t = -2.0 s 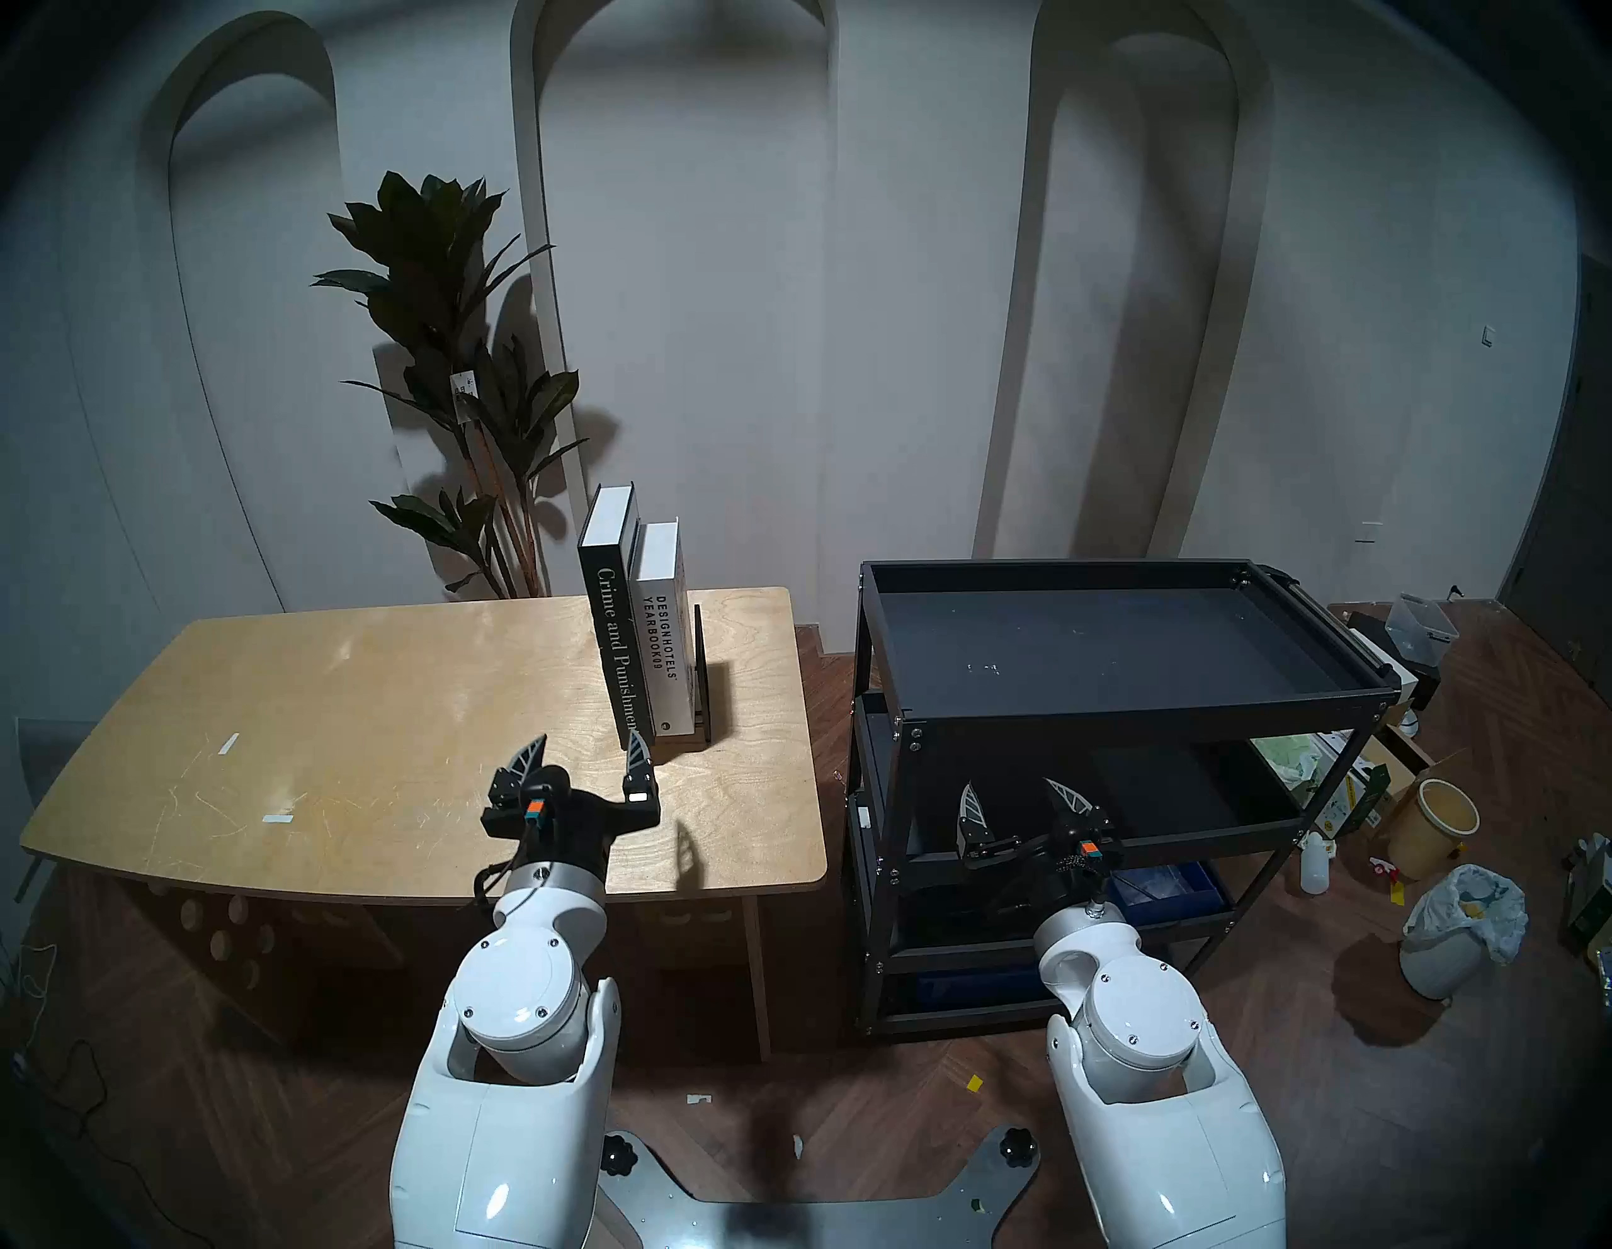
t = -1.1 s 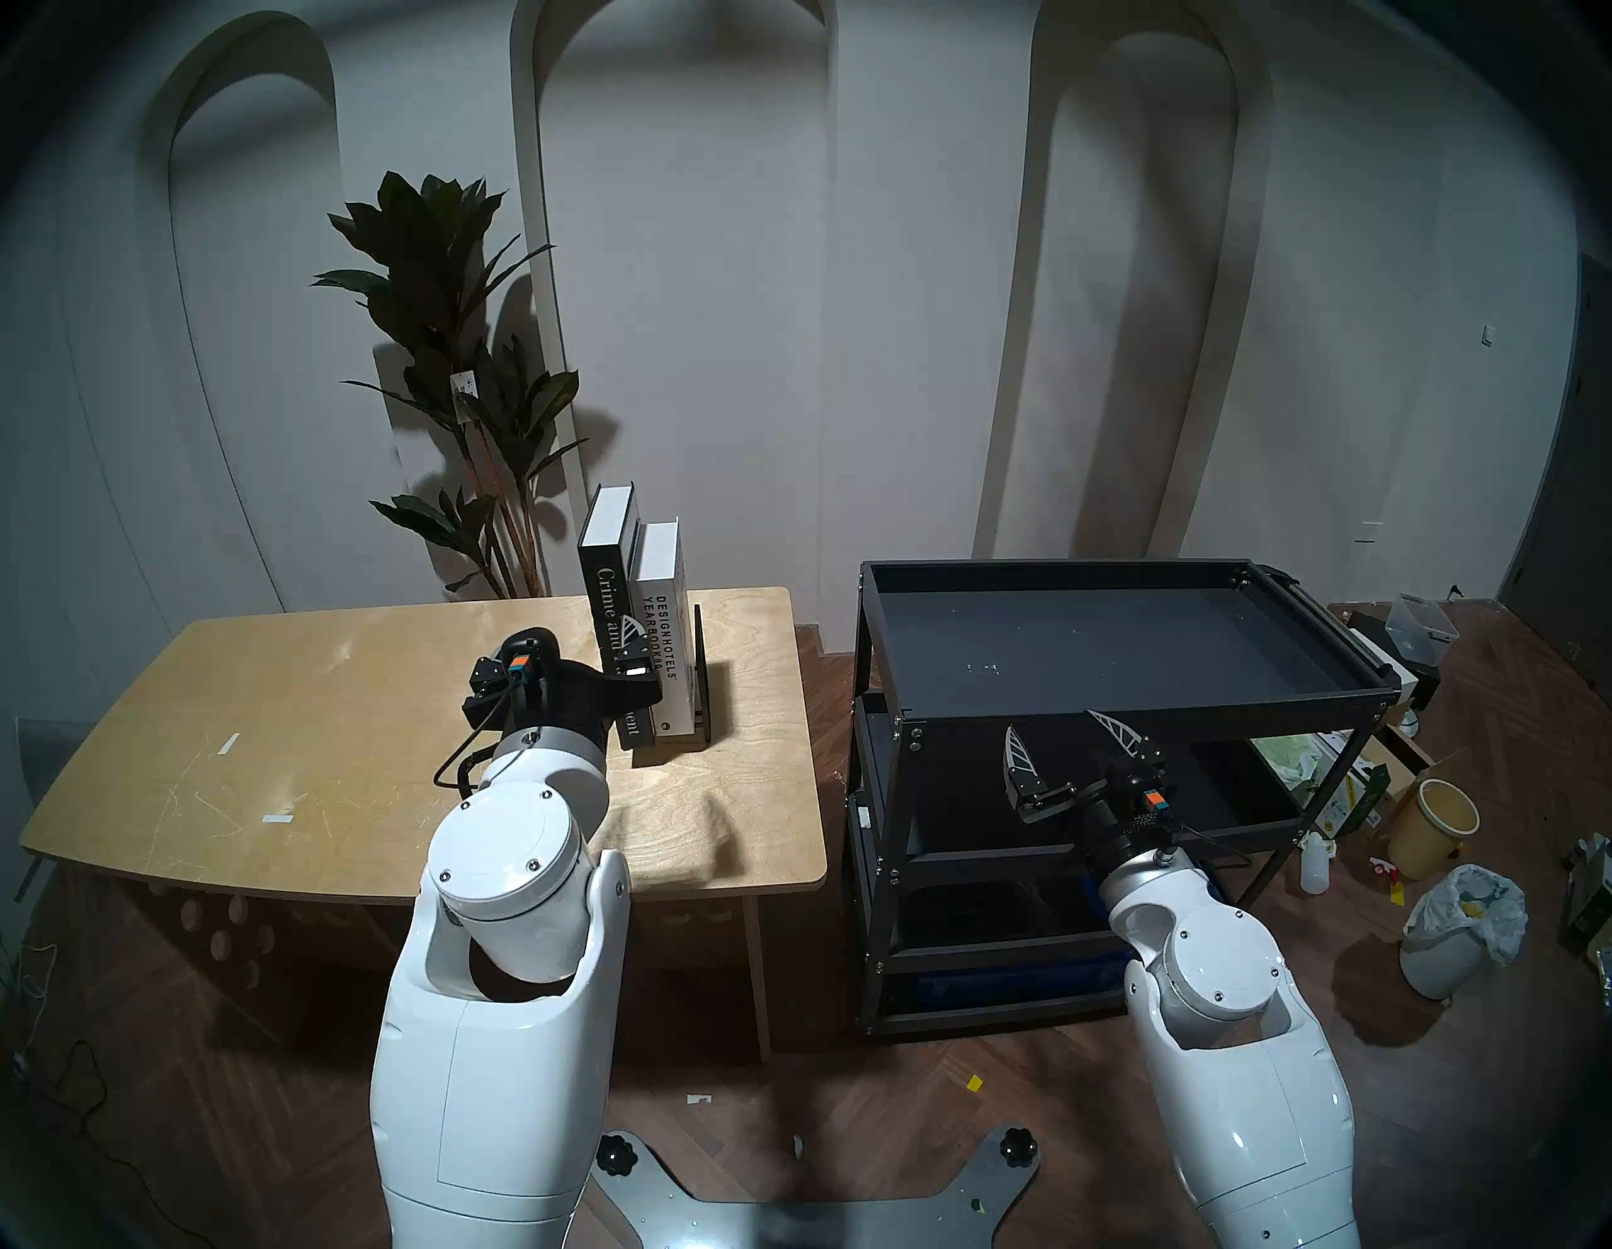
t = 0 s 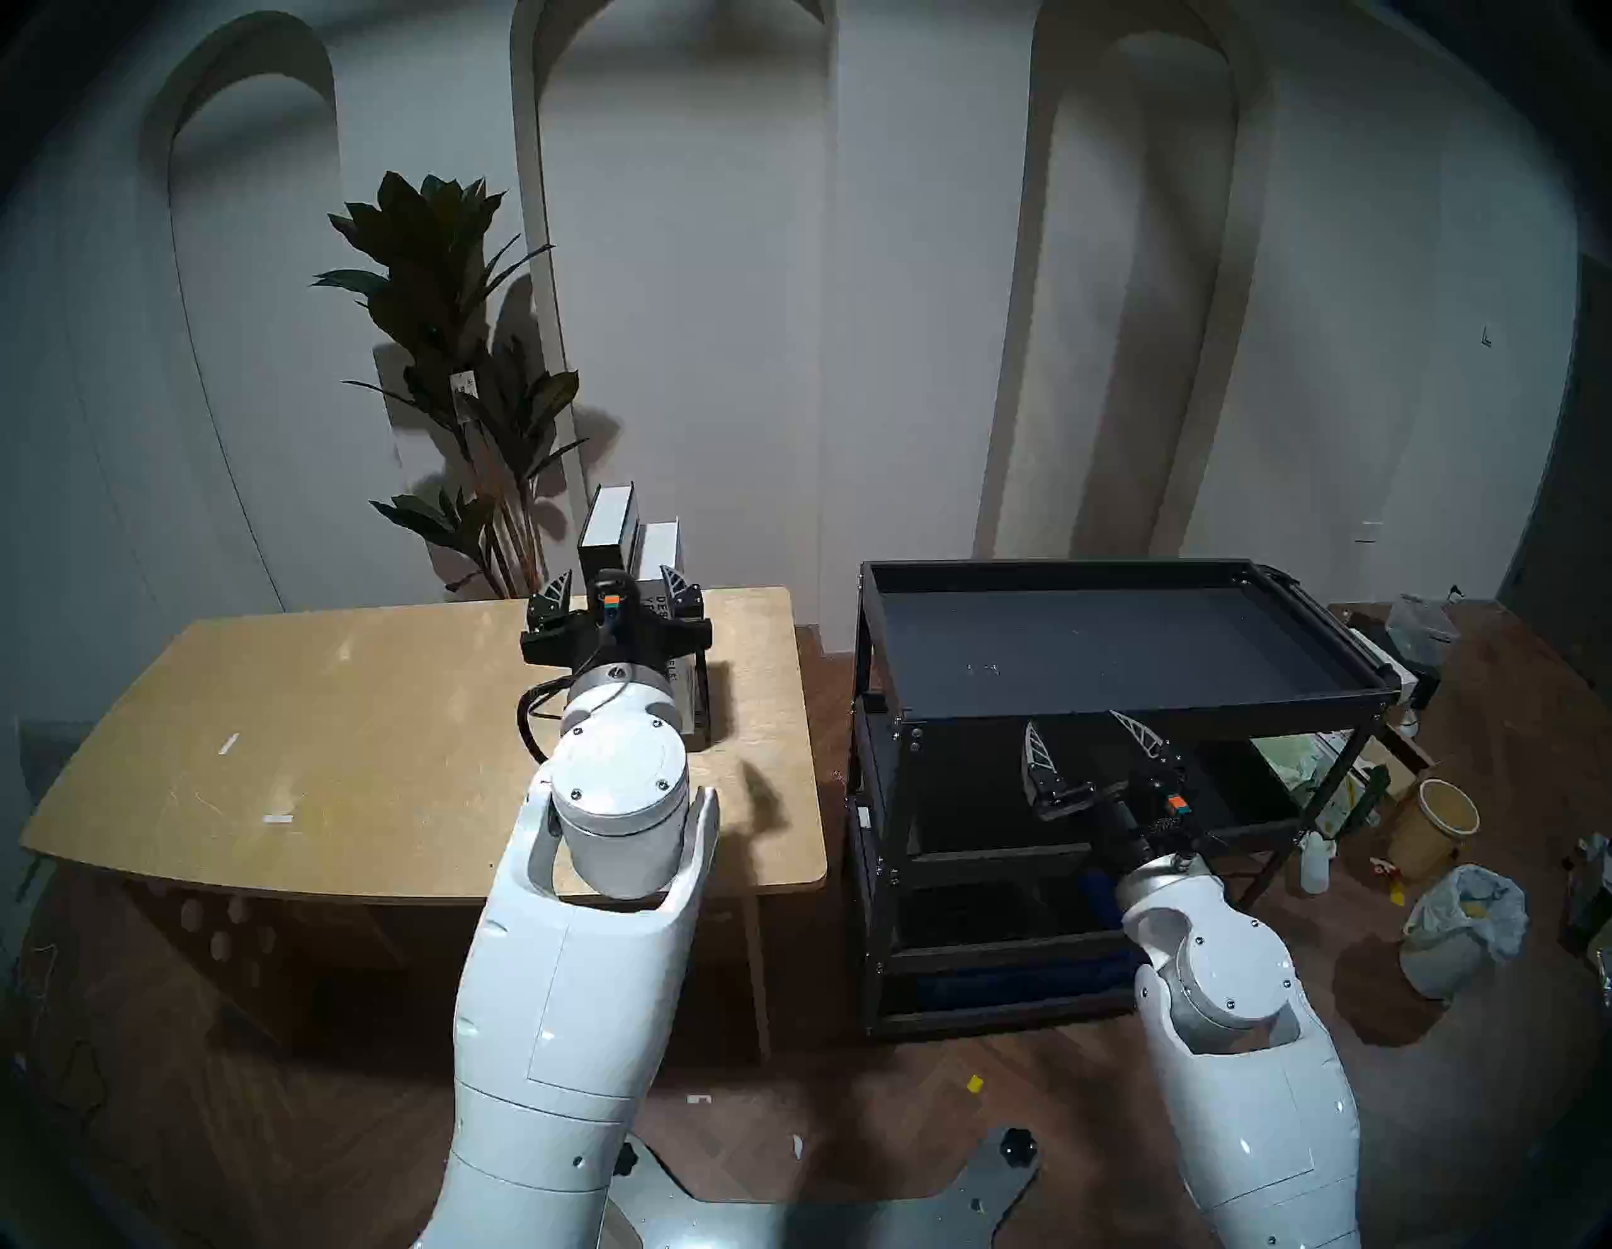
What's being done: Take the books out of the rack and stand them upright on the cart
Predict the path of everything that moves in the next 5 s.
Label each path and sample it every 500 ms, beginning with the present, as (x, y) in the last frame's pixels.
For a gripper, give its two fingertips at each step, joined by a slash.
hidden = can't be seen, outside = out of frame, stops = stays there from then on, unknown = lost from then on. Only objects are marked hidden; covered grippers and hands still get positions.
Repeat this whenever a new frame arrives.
black hardcover book: (620, 612) (620, 612) (620, 612) (620, 612) (622, 612) (624, 612) (623, 608) (613, 568) (600, 494) (607, 415) (710, 372)
robot's left gripper: (566, 574)/(654, 570) (557, 569)/(641, 562) (553, 561)/(631, 550) (549, 555)/(625, 542) (554, 549)/(629, 536) (571, 548)/(640, 537) (589, 542)/(624, 536) (577, 504)/(613, 499) (556, 436)/(596, 431) (537, 339)/(584, 334) (648, 249)/(698, 248)
robot's right gripper: (1095, 710)/(1021, 724) (1101, 697)/(1027, 712) (1106, 696)/(1032, 710) (1104, 698)/(1029, 712) (1101, 700)/(1025, 713) (1102, 702)/(1026, 715) (1110, 701)/(1033, 713) (1097, 700)/(1022, 715) (1089, 698)/(1015, 713) (1064, 698)/(990, 718) (1008, 631)/(928, 665)

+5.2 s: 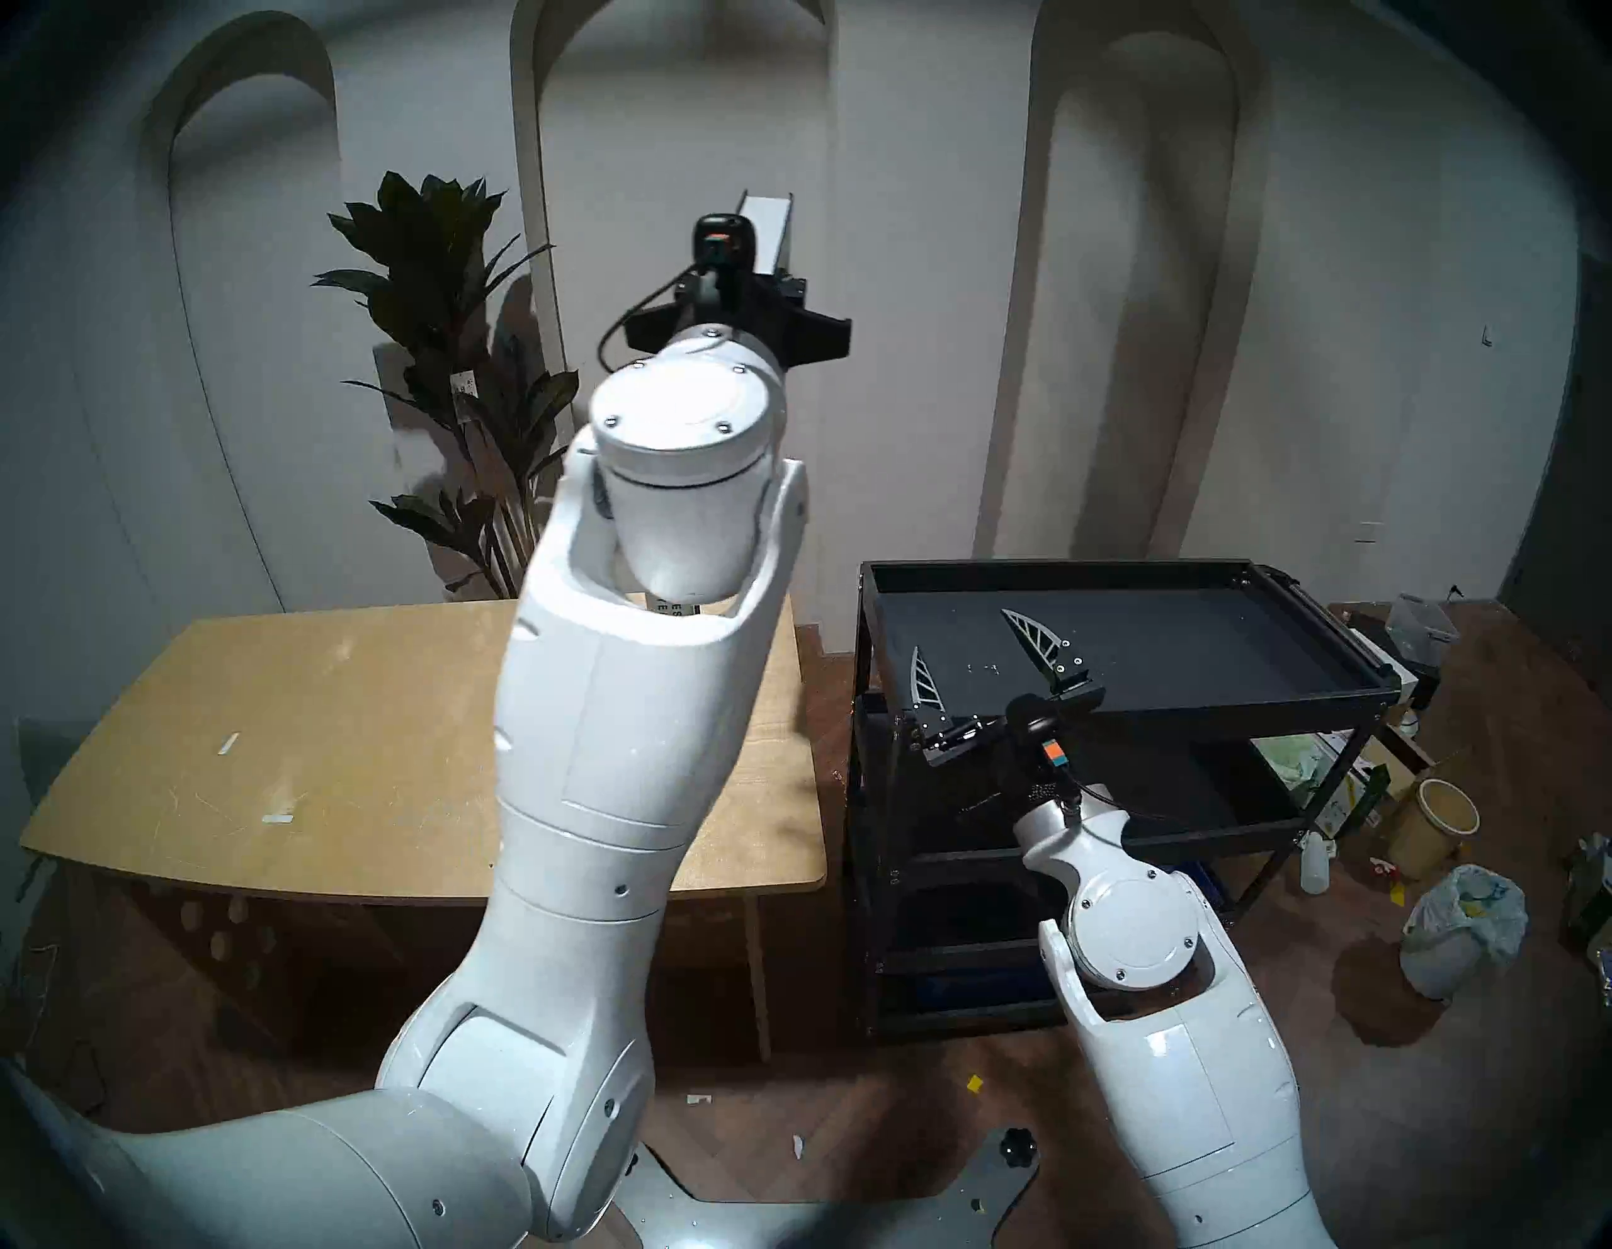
black hardcover book: (751, 355) hidden (851, 448) (853, 452) (871, 442) (871, 442) (875, 431) (874, 429) (873, 429) (882, 431) (887, 442)
robot's left gripper: (721, 267)/(769, 269) (832, 329)/(873, 336) (850, 346)/(888, 352) (838, 350)/(875, 353) (865, 338)/(902, 343) (865, 335)/(902, 341) (867, 348)/(904, 355) (864, 359)/(901, 369) (861, 362)/(896, 371) (877, 351)/(913, 360) (875, 371)/(910, 381)
robot's right gripper: (991, 612)/(910, 648) (954, 590)/(873, 620) (937, 554)/(854, 572) (940, 548)/(861, 545) (904, 532)/(830, 517) (901, 492)/(826, 472) (919, 478)/(848, 453) (902, 481)/(834, 456) (877, 485)/(809, 460) (885, 474)/(817, 448) (900, 468)/(833, 442)

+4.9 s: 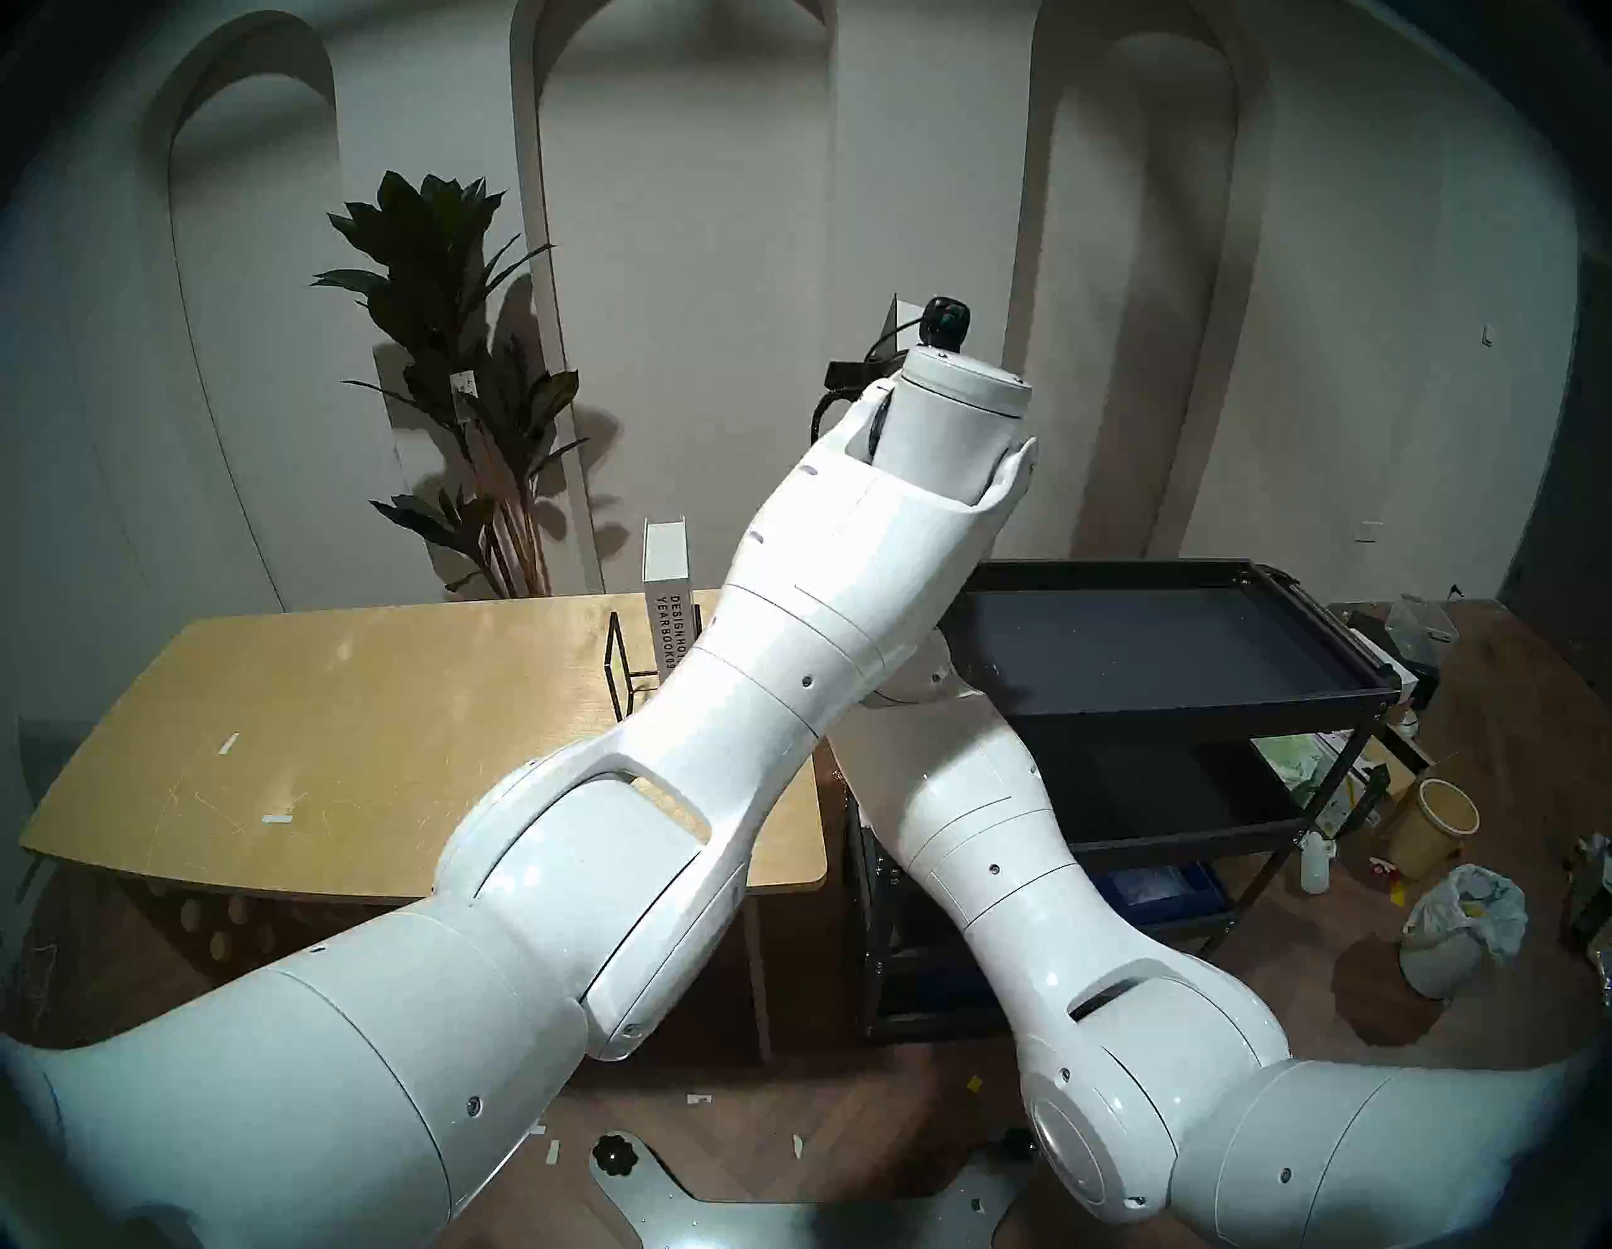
black hardcover book: (887, 441) (890, 449) (894, 458) hidden hidden hidden (970, 438) (1059, 434) (1097, 481) (1122, 537) (1139, 565)
robot's left gripper: (876, 369)/(911, 380) (878, 380)/(913, 391) (881, 394)/(916, 405) (883, 399)/(918, 410) (880, 355)/(960, 379) (886, 167)/(985, 190) (725, 91)/(833, 92) (556, 247)/(646, 236) (578, 405)/(657, 398) (616, 457)/(693, 458) (641, 472)/(717, 477)
robot's right gripper: (898, 467)/(830, 441) (907, 483)/(842, 457) (904, 477)/(839, 452) (898, 469)/(834, 444) (897, 453)/(857, 438) (912, 463)/(873, 449) (973, 405)/(933, 394) (1067, 409)/(1027, 404) (1111, 451)/(1073, 453) (1122, 520)/(1089, 525) (1155, 545)/(1123, 547)

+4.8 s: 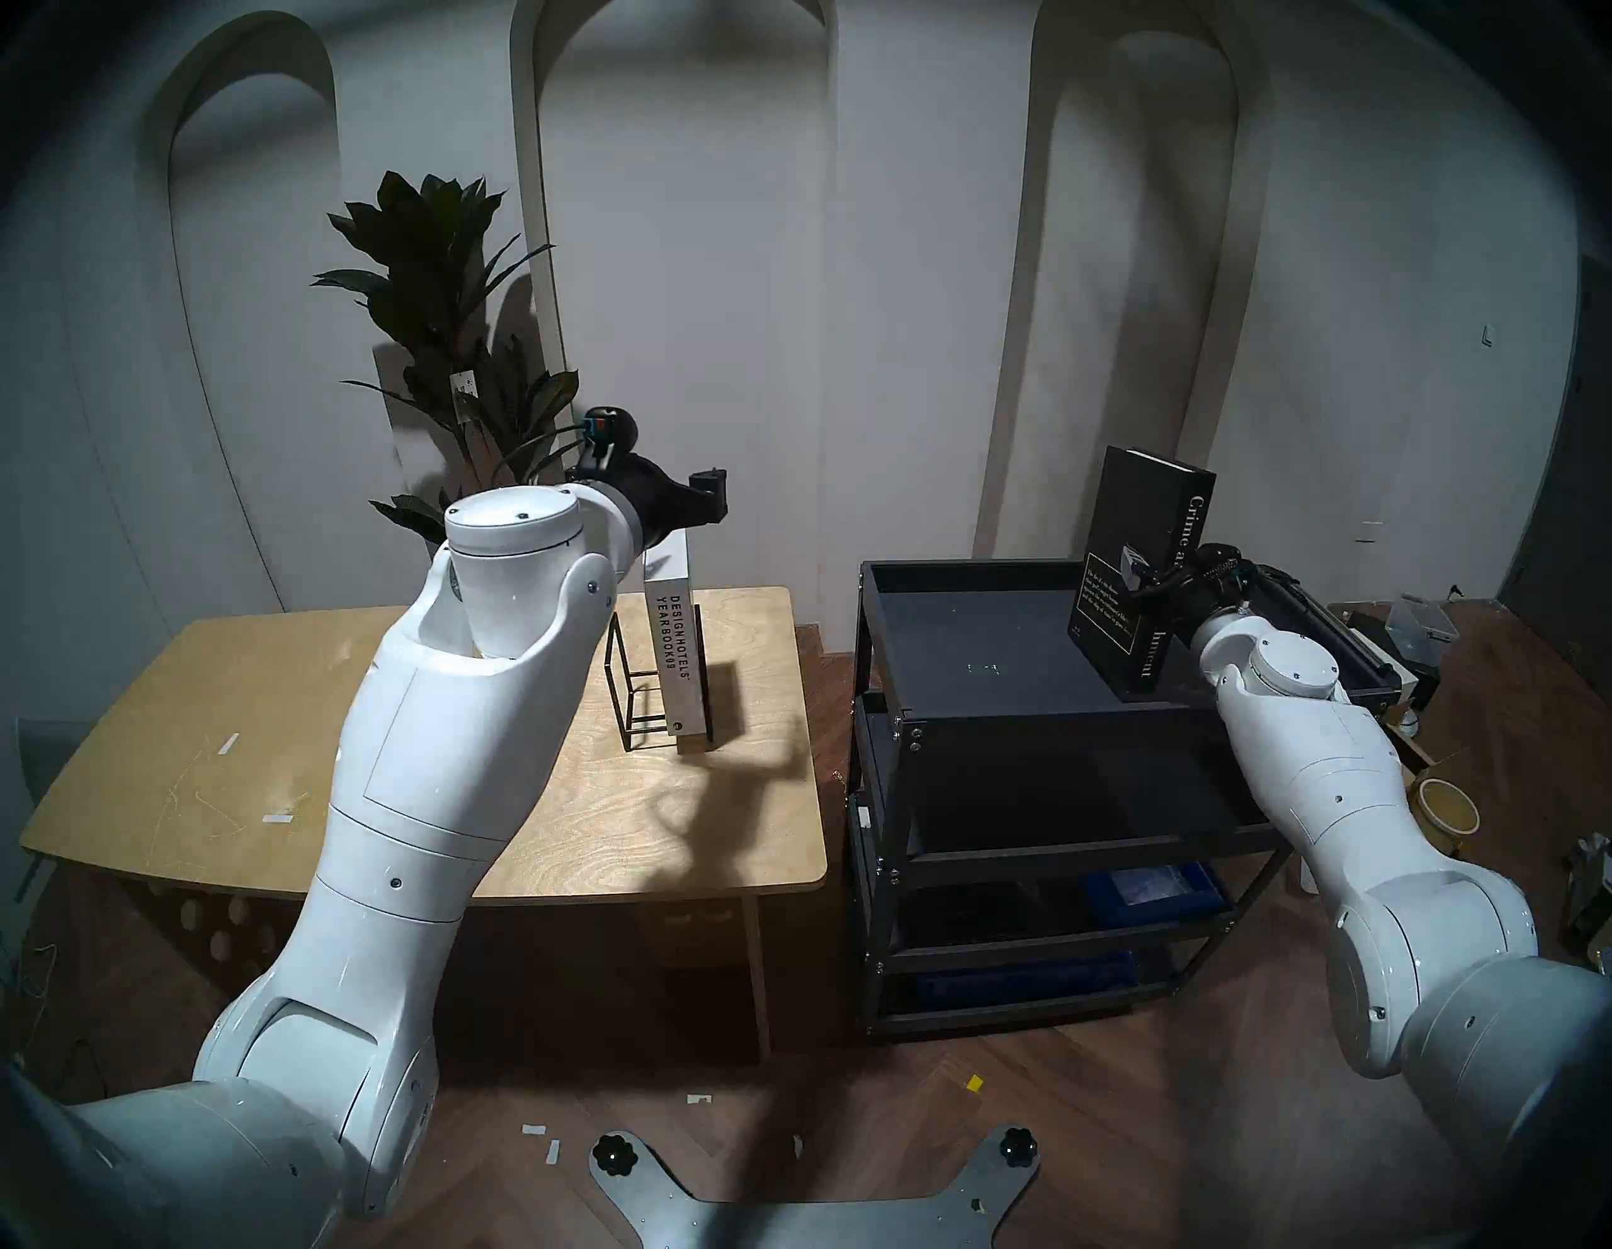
robot's left gripper: (630, 468)/(707, 472) (655, 478)/(730, 485) (659, 479)/(735, 486) (664, 480)/(740, 485) (666, 483)/(741, 488) (671, 489)/(746, 493) (673, 492)/(748, 496) stops
robot's right gripper: (1144, 543)/(1111, 546) (1152, 544)/(1120, 546) (1142, 517)/(1110, 518) (1129, 535)/(1098, 537) (1120, 542)/(1090, 546) (1125, 547)/(1094, 552) (1126, 551)/(1095, 556) (1134, 556)/(1082, 563) (1128, 557)/(1078, 567) (1149, 557)/(1098, 564) (1152, 559)/(1101, 566)

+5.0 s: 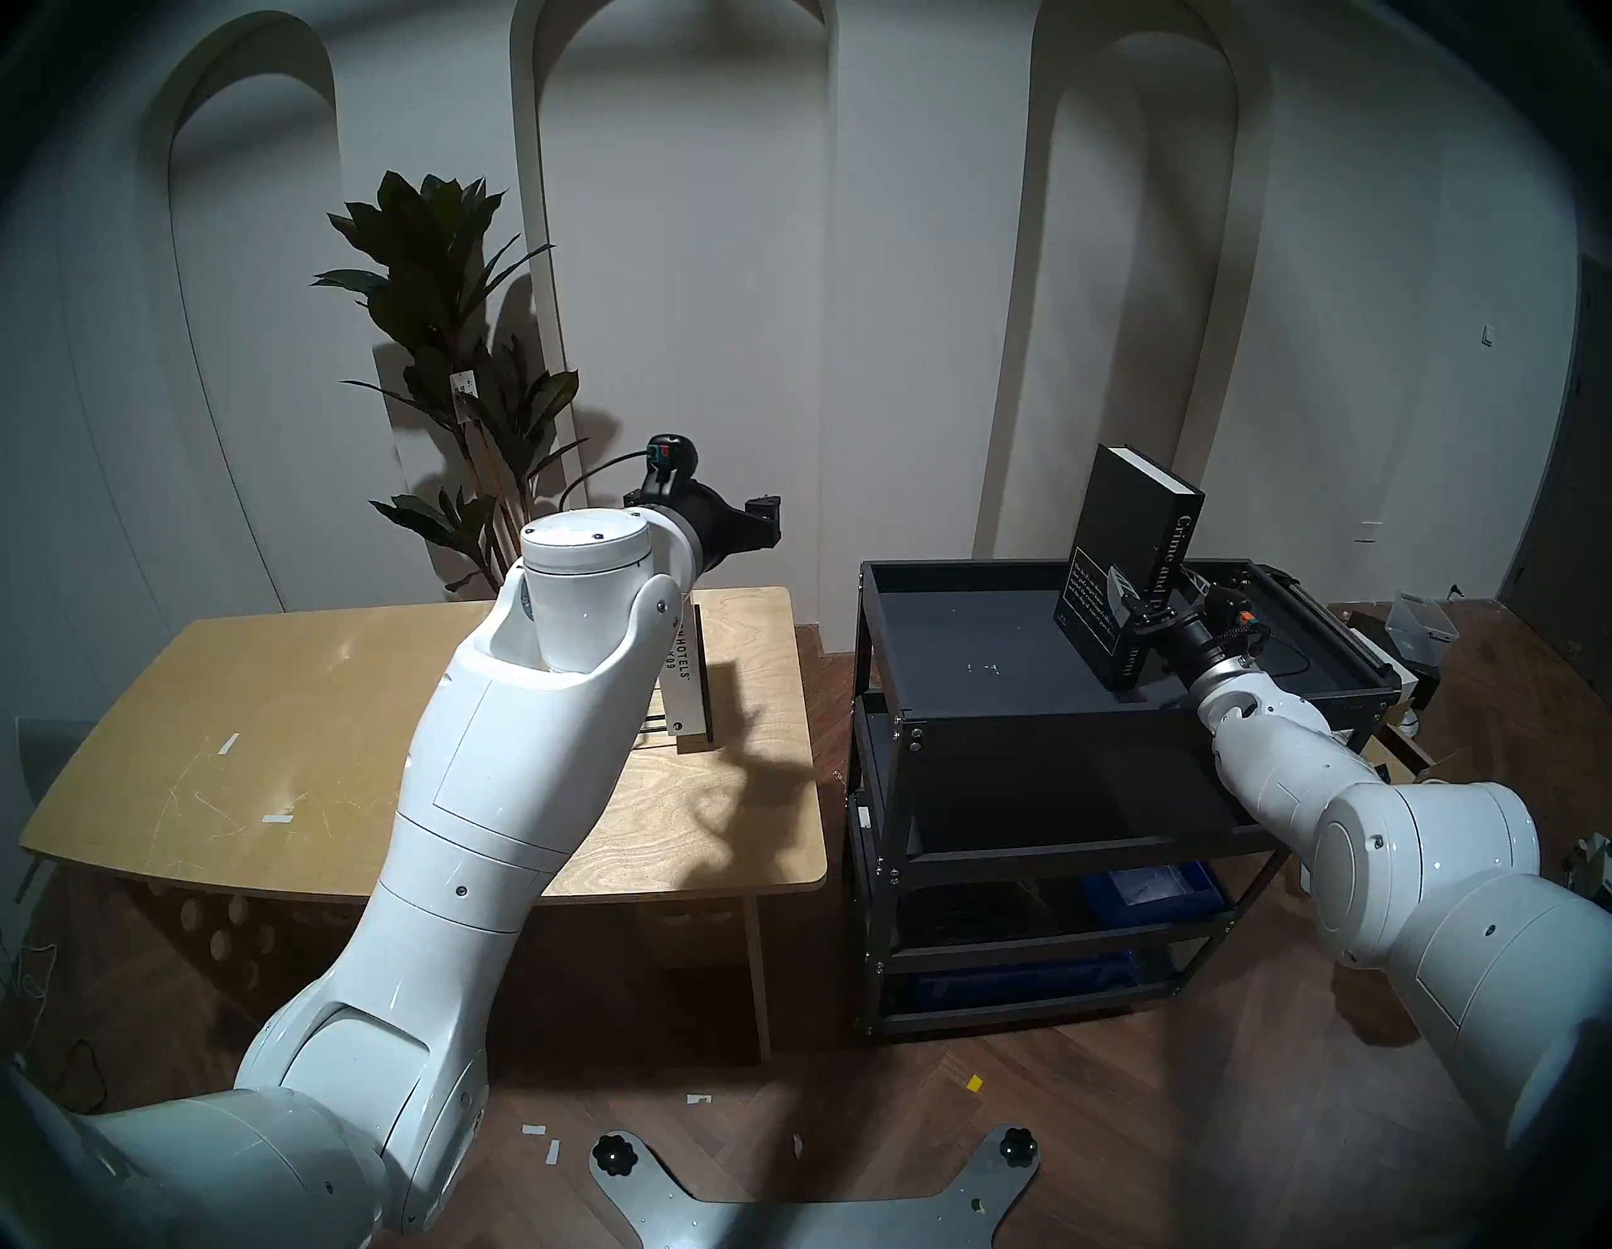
robot's left gripper: (684, 494)/(759, 499) (687, 496)/(761, 500) (691, 498)/(765, 503) (696, 502)/(770, 507) (700, 506)/(774, 511) (705, 508)/(779, 513) (708, 510)/(782, 515) (712, 512)/(785, 517) (714, 515)/(787, 520) (714, 525)/(786, 531) (715, 535)/(786, 541)
robot's right gripper: (1152, 559)/(1101, 566) (1151, 575)/(1100, 580) (1156, 569)/(1105, 573) (1177, 566)/(1125, 568) (1181, 575)/(1130, 575) (1165, 583)/(1115, 583) (1156, 578)/(1106, 578) (1150, 575)/(1099, 576) (1146, 569)/(1095, 569) (1161, 553)/(1110, 550) (1174, 544)/(1123, 538)

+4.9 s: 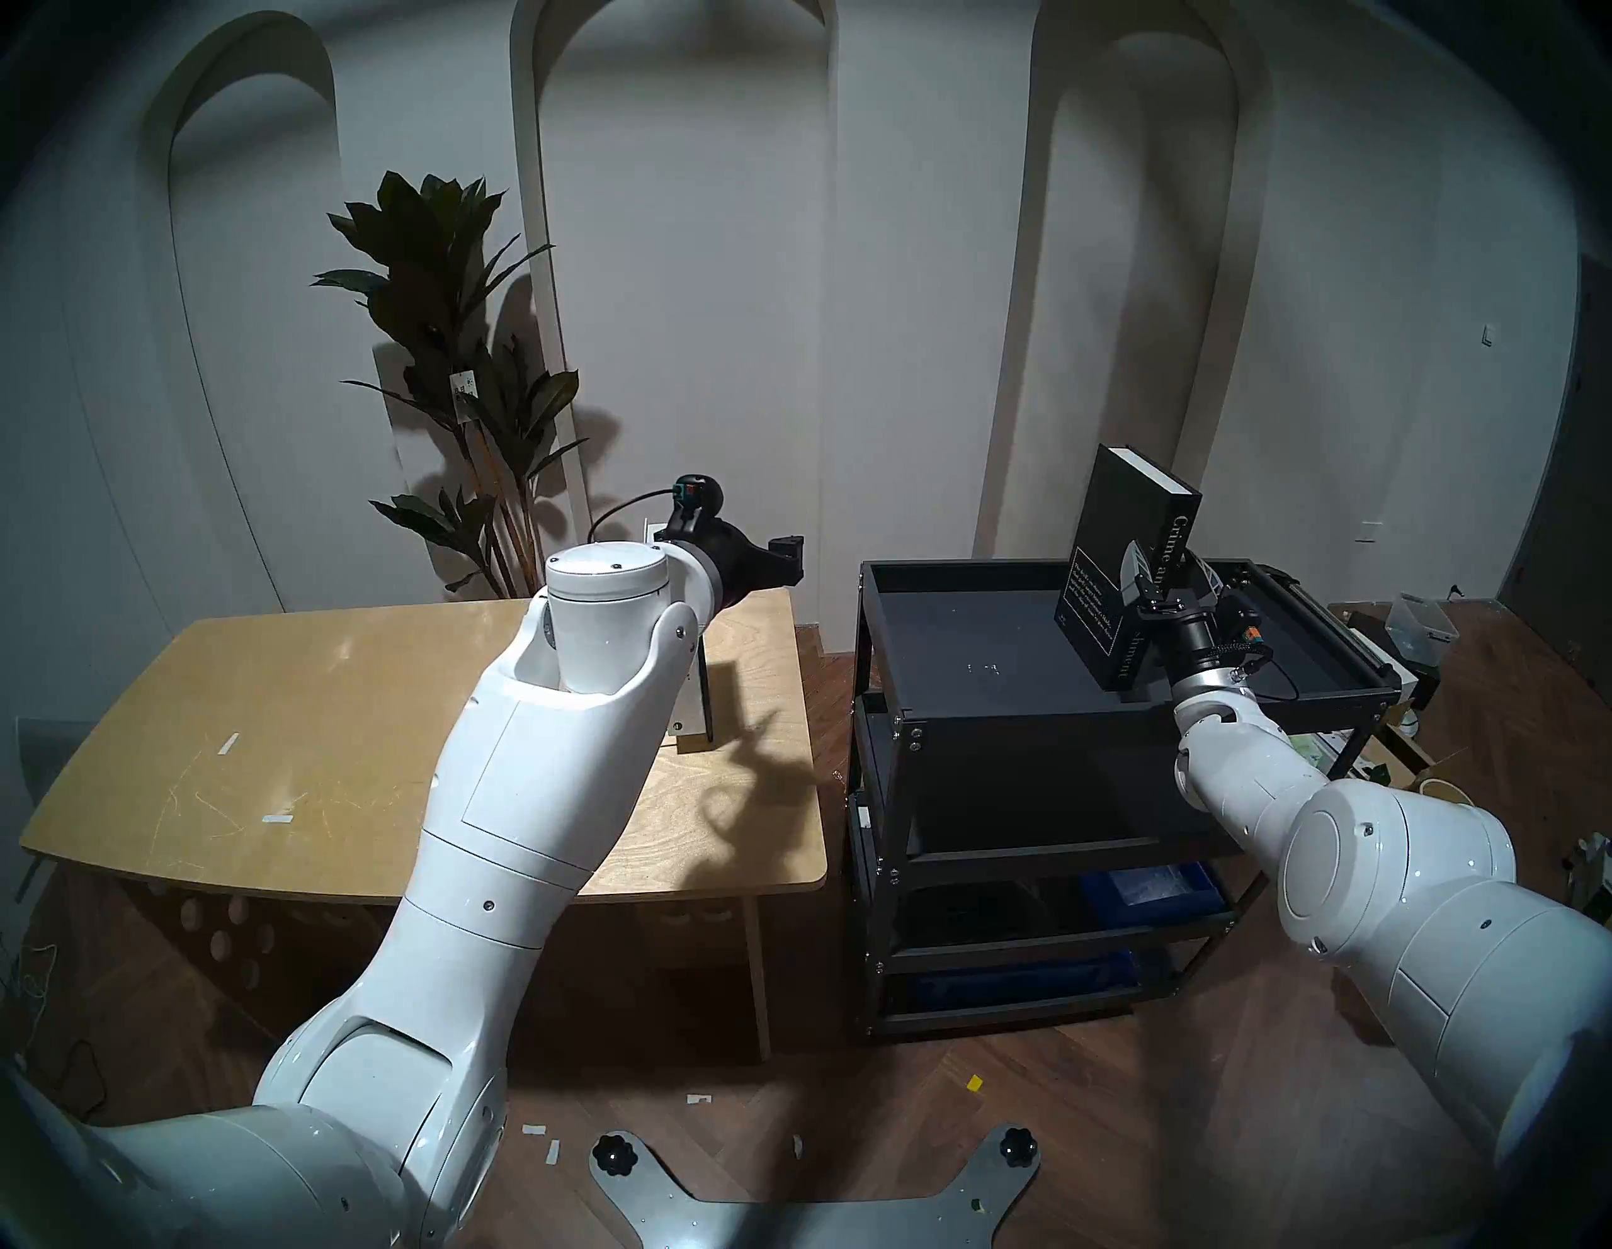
robot's right gripper: (1172, 546)/(1121, 540) (1171, 538)/(1121, 530) (1162, 528)/(1112, 518) (1162, 511)/(1112, 497) (1165, 490)/(1116, 474) (1170, 467)/(1121, 448) (1172, 447)/(1124, 425) (1175, 425)/(1128, 400) (1176, 403)/(1129, 375) (1172, 380)/(1127, 350) (1170, 329)/(1124, 297)

